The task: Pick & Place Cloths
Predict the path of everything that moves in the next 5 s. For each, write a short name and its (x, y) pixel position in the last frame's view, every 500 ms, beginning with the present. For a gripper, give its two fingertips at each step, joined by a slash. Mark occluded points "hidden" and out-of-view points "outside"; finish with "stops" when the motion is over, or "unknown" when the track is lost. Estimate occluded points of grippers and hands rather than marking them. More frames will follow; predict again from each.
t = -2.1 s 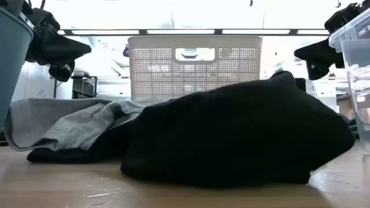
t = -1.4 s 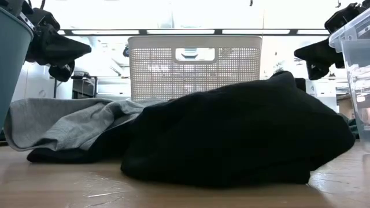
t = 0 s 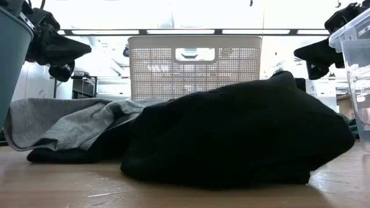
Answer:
small black cloth: hidden hidden hidden hidden hidden hidden hidden (282, 76) hidden hidden (367, 5)
robot's right gripper: (289, 50)/(289, 50) (287, 12)/(287, 12) (288, 1)/(288, 1) (303, 43)/(309, 48) (291, 72)/(295, 73) (292, 96)/(295, 96) (289, 83)/(289, 83) (291, 24)/(291, 25) outside outside outside

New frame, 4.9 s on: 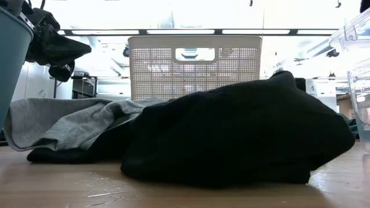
small black cloth: (367, 5) hidden (367, 127) stops
dark green cloth: (334, 127) (334, 127) (334, 127) (334, 127) (334, 127) (334, 127) (334, 127) (334, 127) (334, 127) (323, 119) (285, 83)
robot's right gripper: outside outside outside outside (300, 25)/(305, 33) (284, 56)/(298, 58) (306, 92)/(322, 91) (294, 112)/(314, 113) (301, 123)/(311, 124) (288, 103)/(288, 103) (265, 33)/(266, 33)

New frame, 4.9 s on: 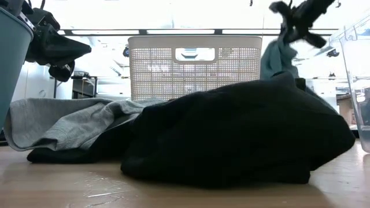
dark green cloth: (289, 91) (269, 51) (234, 30) (214, 31) (197, 42) (178, 52) (215, 61) (188, 74) (183, 88) (185, 103) (185, 106)
robot's right gripper: (269, 47)/(269, 47) outside outside outside outside outside (202, 3)/(202, 3) (177, 20)/(177, 20) (184, 47)/(184, 48) (180, 45)/(185, 51) (190, 14)/(190, 16)

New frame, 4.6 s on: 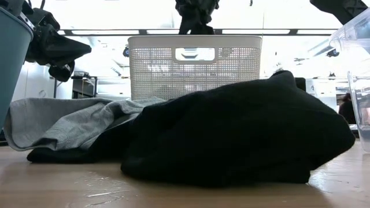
robot's right gripper: (179, 40)/(184, 48) (192, 7)/(192, 7) outside (257, 2)/(257, 3) (281, 33)/(281, 33) (282, 60)/(282, 60) (284, 53)/(284, 53) stops

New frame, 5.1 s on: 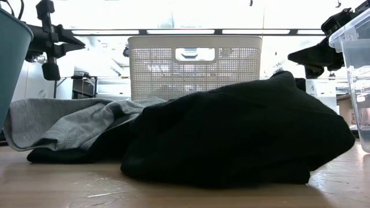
robot's left gripper: (86, 47)/(85, 45) outside (100, 20)/(102, 14) (98, 50)/(106, 42) (93, 73)/(104, 67) (100, 91)/(114, 86) (110, 109)/(124, 104) (111, 118)/(121, 115) (112, 104)/(113, 103) (101, 53)/(101, 53) outside

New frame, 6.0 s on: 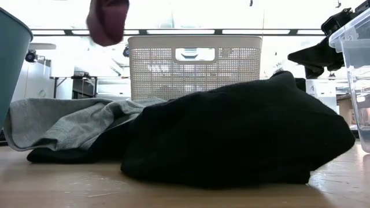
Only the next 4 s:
maroon cloth: (108, 13) (134, 9) (235, 6) (215, 10) (211, 15) (220, 17) (216, 11) (192, 15) (192, 15)
robot's right gripper: (283, 54)/(283, 54) (282, 55)/(282, 55) (282, 55)/(282, 55) (282, 43)/(282, 43) outside outside outside outside outside

